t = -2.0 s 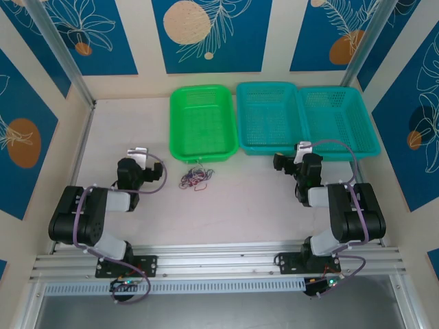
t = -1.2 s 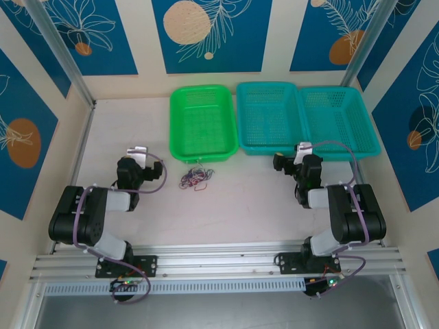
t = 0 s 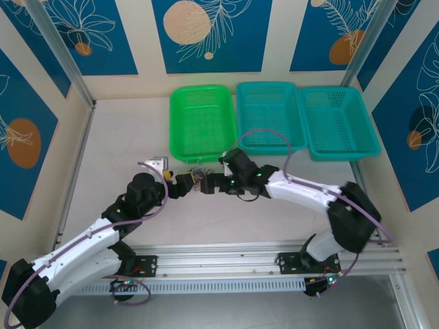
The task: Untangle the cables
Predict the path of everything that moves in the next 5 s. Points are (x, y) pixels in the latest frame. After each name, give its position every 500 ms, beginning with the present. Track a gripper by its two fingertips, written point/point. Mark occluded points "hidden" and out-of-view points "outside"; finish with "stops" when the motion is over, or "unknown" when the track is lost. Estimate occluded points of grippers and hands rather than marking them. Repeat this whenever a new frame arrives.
black cable: (197, 175) (202, 182) (206, 189) (213, 189) (220, 188) (221, 188) (222, 187) (222, 186) (223, 183) (228, 181) (233, 177)
black cable: (196, 178) (201, 185) (206, 192) (214, 194) (222, 194) (224, 193) (224, 193) (224, 193) (224, 193) (237, 190) (256, 186)
red cable: (196, 180) (202, 188) (208, 196) (216, 198) (224, 198) (226, 197) (226, 197) (226, 197) (225, 197) (237, 193) (255, 188)
dark purple cable: (193, 178) (197, 186) (202, 194) (209, 196) (217, 195) (220, 195) (220, 195) (220, 195) (219, 195) (233, 193) (253, 190)
white cable: (198, 173) (202, 180) (206, 188) (214, 189) (222, 190) (223, 190) (223, 190) (223, 191) (224, 191) (236, 188) (254, 185)
robot's left gripper: (173, 172)/(190, 173) (163, 177)/(185, 180) (163, 179)/(186, 181) (187, 180)/(199, 185) (199, 177)/(205, 191) (211, 174)/(216, 189) (214, 170)/(218, 179) (215, 179)/(216, 180) (218, 174)/(218, 174) (191, 162)/(191, 162) (177, 178)/(177, 178)
robot's right gripper: (204, 187)/(225, 187) (197, 175)/(205, 176) (211, 191)/(212, 191) (228, 190)/(228, 190) (229, 190)/(232, 189) (228, 188)/(236, 186) (228, 188)/(237, 186) (230, 189)/(238, 188) (220, 190)/(236, 192) (240, 187)/(248, 190) (260, 183)/(262, 184)

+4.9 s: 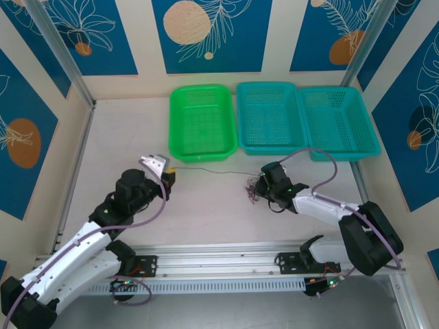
black cable: (232, 178) (236, 176) (241, 175) (240, 176) (238, 178) (237, 178) (239, 178) (233, 181) (226, 183) (214, 181) (220, 190)
black cable: (257, 187) (256, 181) (255, 176) (253, 177) (252, 179) (252, 180) (269, 187) (272, 192) (265, 193) (276, 190) (268, 181)
red cable: (255, 190) (255, 183) (256, 176) (255, 176) (253, 178) (253, 179) (268, 188) (271, 193) (265, 193) (271, 189) (265, 179)
dark purple cable: (253, 191) (253, 186) (252, 181) (251, 182) (250, 185) (250, 186) (266, 192) (271, 196) (265, 196) (278, 193) (268, 183)
white cable: (254, 186) (252, 180) (249, 175) (247, 175) (245, 177) (244, 178) (264, 186) (270, 191) (265, 193) (275, 190) (267, 179)
robot's left gripper: (174, 169)/(174, 169) (176, 189)/(185, 193) (222, 176)/(227, 188) (235, 177)/(235, 177) (223, 168)/(229, 180) (230, 176)/(232, 180) (215, 168)/(215, 168) (210, 176)/(210, 176) (206, 176)/(206, 176) (164, 178)/(164, 178) (174, 178)/(185, 185)
robot's right gripper: (260, 185)/(261, 186) (262, 176)/(263, 176) (256, 175)/(258, 175) (253, 177)/(255, 177) (254, 180)/(256, 180) (249, 182)/(250, 182) (278, 188)/(281, 190) (256, 185)/(270, 190) (254, 184)/(272, 187) (282, 187)/(291, 192) (272, 183)/(272, 183)

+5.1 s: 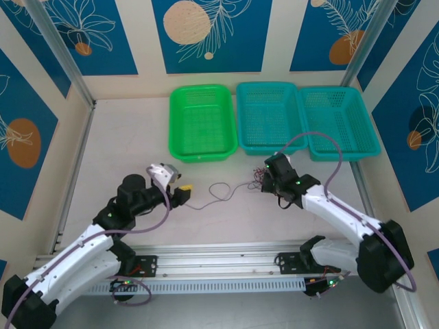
black cable: (222, 192) (222, 195) (217, 195) (203, 193) (204, 187) (206, 169) (203, 111) (204, 130) (204, 138) stops
black cable: (265, 180) (255, 169) (258, 172) (291, 181) (292, 194) (290, 197) (290, 197) (290, 197) (290, 197) (286, 197) (268, 199)
red cable: (263, 177) (254, 168) (257, 172) (288, 186) (289, 199) (287, 202) (287, 202) (287, 202) (287, 202) (283, 202) (267, 205)
dark purple cable: (265, 180) (255, 169) (258, 172) (288, 183) (286, 195) (276, 202) (276, 202) (276, 202) (276, 202) (272, 202) (256, 206)
white cable: (264, 177) (254, 160) (257, 164) (290, 179) (287, 198) (273, 208) (273, 208) (273, 208) (273, 208) (271, 208) (260, 209)
robot's left gripper: (181, 176)/(192, 186) (226, 182)/(232, 203) (235, 184)/(235, 184) (198, 169)/(198, 169) (204, 182)/(204, 182) (209, 161)/(209, 161) (195, 59)/(195, 59) (200, 92)/(202, 92) (185, 107)/(201, 111) (208, 157)/(221, 168) (201, 163)/(217, 176)
robot's right gripper: (271, 180)/(271, 180) (265, 172)/(266, 172) (262, 173)/(262, 173) (312, 184)/(312, 184) (282, 190)/(287, 193) (280, 171)/(291, 178) (283, 173)/(294, 180) (286, 177)/(297, 184) (285, 180)/(299, 189) (275, 182)/(289, 192) (241, 191)/(241, 191)

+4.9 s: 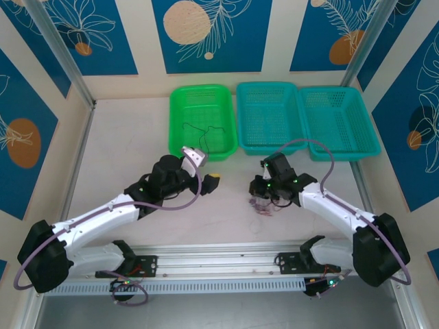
black cable: (271, 199) (257, 201) (244, 203) (235, 204) (246, 198) (257, 192) (258, 188) (254, 175) (256, 152) (245, 160) (241, 166)
red cable: (270, 205) (255, 207) (241, 210) (232, 212) (242, 212) (251, 212) (253, 209) (249, 200) (245, 195) stops
dark purple cable: (259, 205) (245, 210) (230, 215) (220, 218) (229, 216) (237, 214) (240, 213) stops
white cable: (262, 208) (250, 214) (239, 220) (229, 225) stops
robot's left gripper: (203, 162)/(219, 175) (196, 169)/(212, 181) (205, 190)/(216, 197) (214, 187)/(230, 191) (223, 187)/(223, 187) (207, 192)/(212, 192) (247, 174)/(254, 191) (251, 180)/(256, 184) (231, 187)/(243, 195) (234, 157)/(252, 176) (241, 160)/(241, 160)
robot's right gripper: (251, 189)/(252, 189) (218, 199)/(226, 196) (239, 193)/(250, 195) (236, 200)/(236, 200) (246, 187)/(246, 187) (280, 166)/(280, 166) (265, 158)/(265, 158) (272, 140)/(272, 140) (287, 107)/(287, 107) (262, 120)/(262, 120) (265, 125)/(267, 127)

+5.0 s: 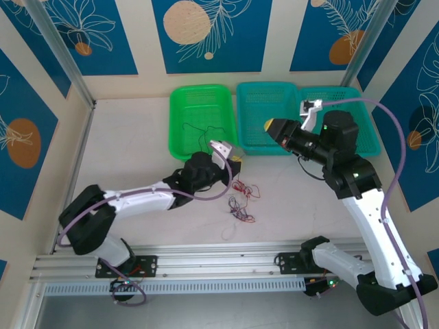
black cable: (241, 166) (227, 172) (210, 171) (164, 168) (179, 164) (187, 154) (196, 144) (200, 141) (200, 146) stops
red cable: (245, 195) (226, 195) (230, 195) (252, 193) (267, 186) (269, 191) (270, 195) (270, 198) (268, 197) (259, 195) (248, 194)
dark purple cable: (239, 210) (232, 210) (238, 208) (263, 206) (271, 203) (272, 206) (272, 209) (272, 211) (268, 209) (260, 205) (252, 204)
white cable: (232, 224) (236, 224) (240, 221) (254, 214) (263, 212) (267, 209) (271, 207) (272, 205) (269, 204) (261, 204) (252, 208)
robot's left gripper: (241, 160)/(241, 160) (229, 154)/(229, 154) (222, 147)/(222, 147) (152, 130)/(152, 130) (160, 124)/(160, 124) (191, 93)/(191, 93) (183, 110)/(200, 110) (181, 129)/(196, 133) (171, 127)/(187, 133) (187, 137)/(201, 144) (205, 174)/(216, 172)
robot's right gripper: (265, 124)/(267, 126) (233, 192)/(250, 193) (220, 187)/(235, 189) (265, 193)/(267, 194) (269, 186)/(271, 187) (272, 191)/(274, 192) (274, 194)/(276, 195) (274, 194)/(276, 195) (273, 194)/(275, 195) (258, 188)/(258, 188) (252, 188)/(252, 188)

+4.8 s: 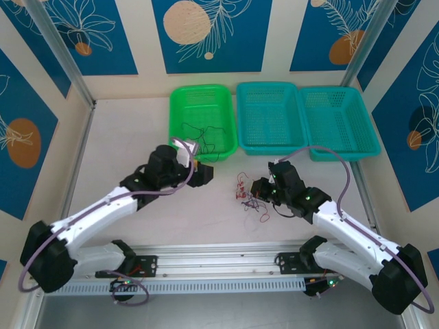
red cable: (248, 194) (249, 195) (249, 195) (250, 196) (250, 197) (250, 198) (246, 195) (242, 192) (247, 191) (264, 191) (271, 190)
dark purple cable: (252, 204) (252, 205) (253, 206) (253, 206) (253, 207) (253, 207) (247, 204) (240, 200) (242, 194) (261, 195) (273, 205)
white cable: (252, 208) (252, 210) (252, 212) (252, 213) (252, 214) (251, 214) (245, 210) (239, 207) (237, 205) (247, 208) (258, 210)
robot's left gripper: (200, 163)/(213, 168) (210, 167)/(219, 160) (212, 161)/(214, 158) (213, 158)/(213, 158) (208, 138)/(208, 138) (195, 129)/(208, 123) (217, 171)/(225, 179) (227, 186)/(230, 195) (232, 187)/(232, 187) (212, 178)/(212, 178) (190, 167)/(191, 167)
robot's right gripper: (253, 187)/(253, 187) (252, 189)/(253, 189) (253, 190)/(253, 190) (253, 190)/(254, 190) (254, 191)/(254, 192) (255, 192)/(256, 192) (244, 185)/(244, 185) (237, 182)/(237, 182) (242, 180)/(242, 180) (274, 186)/(276, 187) (284, 194)/(289, 198)

